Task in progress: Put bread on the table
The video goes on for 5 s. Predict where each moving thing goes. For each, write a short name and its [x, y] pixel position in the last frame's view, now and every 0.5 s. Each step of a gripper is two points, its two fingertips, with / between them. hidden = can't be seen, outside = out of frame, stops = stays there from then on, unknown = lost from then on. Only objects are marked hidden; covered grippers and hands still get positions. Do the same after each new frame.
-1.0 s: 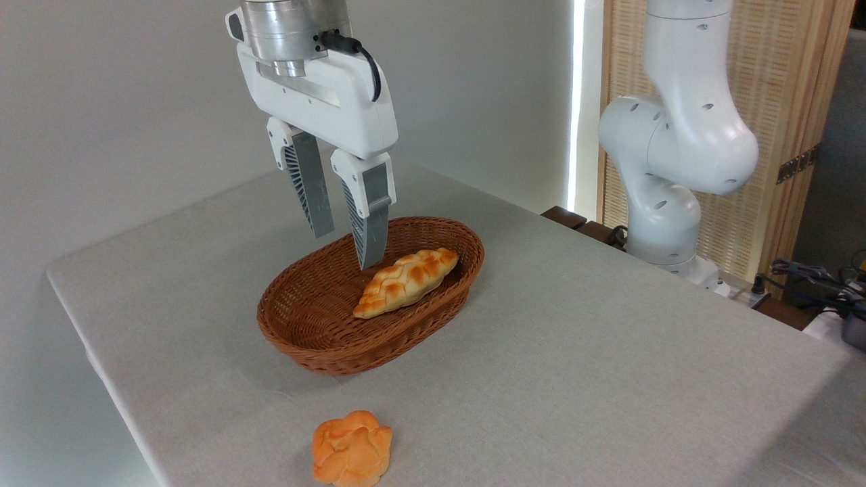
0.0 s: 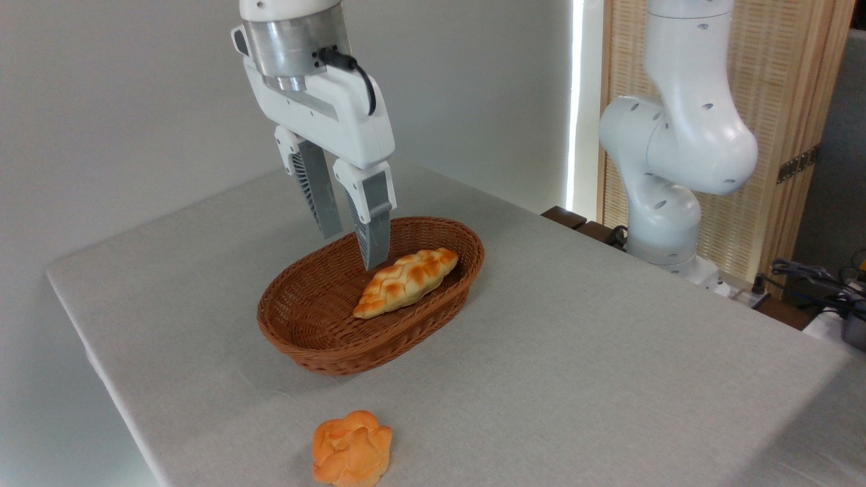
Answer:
long braided bread: [406, 283] [406, 283] [406, 283] [405, 284] [403, 285] [379, 275] [420, 290] [482, 344] [491, 379] stops
robot gripper: [333, 235]/[376, 265] [367, 247]/[403, 276] [396, 258]/[424, 287] [398, 268]/[426, 296] [399, 274]/[421, 297] [379, 264]/[399, 283] [417, 278]/[440, 298] [478, 331]/[504, 352] [477, 357]/[509, 385] [419, 309]/[463, 350] [325, 225]/[369, 259]

